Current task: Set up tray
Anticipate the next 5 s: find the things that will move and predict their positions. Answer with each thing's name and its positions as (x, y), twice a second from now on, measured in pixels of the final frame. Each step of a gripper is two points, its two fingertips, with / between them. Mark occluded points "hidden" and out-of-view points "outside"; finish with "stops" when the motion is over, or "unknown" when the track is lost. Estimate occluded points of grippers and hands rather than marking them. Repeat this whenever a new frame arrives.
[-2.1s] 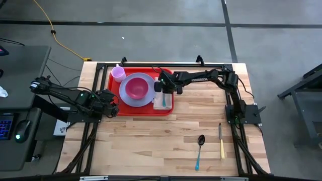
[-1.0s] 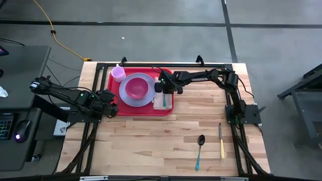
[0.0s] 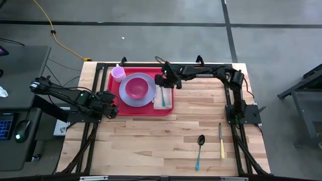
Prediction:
robot's right gripper: (159, 86)/(162, 87) (158, 81)/(161, 81) (156, 89)/(160, 88) (158, 91)/(161, 91) (159, 90)/(162, 90) (158, 94)/(161, 93) (157, 94)/(160, 93) (162, 87)/(165, 85) (163, 86)/(167, 85) (159, 90)/(163, 88) (157, 91)/(160, 89)

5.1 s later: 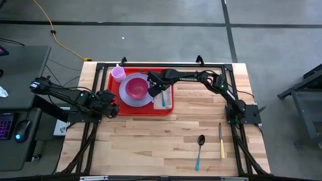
robot's right gripper: (158, 90)/(161, 88) (160, 90)/(164, 88) (163, 89)/(166, 87) (161, 87)/(165, 85) (171, 84)/(175, 82) (178, 99)/(182, 97) (180, 120)/(185, 118) (187, 137)/(192, 135) (189, 139)/(194, 138) (193, 142)/(198, 140) (201, 151)/(205, 149)

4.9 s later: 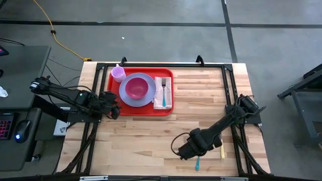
robot's left gripper: (118, 103)/(122, 108) (117, 96)/(120, 101) (116, 96)/(117, 102) (118, 100)/(119, 106) stops
robot's right gripper: (202, 150)/(207, 149) (200, 152)/(205, 151) (200, 152)/(205, 151) (200, 153)/(205, 152) (201, 153)/(206, 152) (199, 153)/(203, 152) (196, 151)/(201, 151) (196, 152)/(200, 151) (196, 151)/(198, 150) (197, 149)/(197, 149) (196, 148)/(196, 148)

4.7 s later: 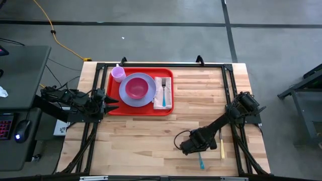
spoon with teal handle: (199, 151) (197, 150) (190, 140) (179, 128) (170, 108) (163, 95) (160, 91) (157, 89) (157, 85) (158, 88) (158, 90)
robot's right gripper: (196, 148)/(196, 148) (195, 148)/(195, 148) (190, 141)/(190, 141) (178, 128)/(178, 128) (167, 107)/(167, 107) (164, 90)/(164, 90) (157, 88)/(157, 88) (156, 88)/(156, 88) (155, 84)/(155, 84) (156, 86)/(156, 86) (157, 89)/(157, 89)

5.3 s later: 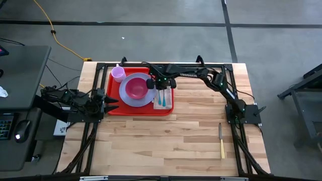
robot's right gripper: (157, 90)/(157, 90) (158, 90)/(158, 90) (158, 90)/(158, 90) (158, 89)/(158, 89) (158, 89)/(158, 89) (156, 89)/(160, 90) (157, 91)/(160, 91) (170, 86)/(174, 86) (182, 92)/(187, 90) (185, 103)/(190, 102) (205, 124)/(210, 123)

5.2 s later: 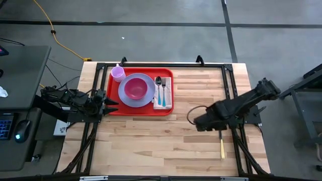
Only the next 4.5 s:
knife with cream handle: (221, 141) (221, 141) (221, 141) (221, 141) (221, 141) (220, 141) (217, 139) (211, 137) (200, 128) (189, 115)
robot's right gripper: (212, 129)/(217, 129) (213, 135)/(218, 135) (218, 145)/(223, 144) (219, 148)/(224, 147) (218, 148)/(223, 147) (217, 146)/(219, 146) (215, 143)/(216, 143) (211, 142)/(211, 142) (198, 134)/(199, 134) (185, 121)/(186, 121)

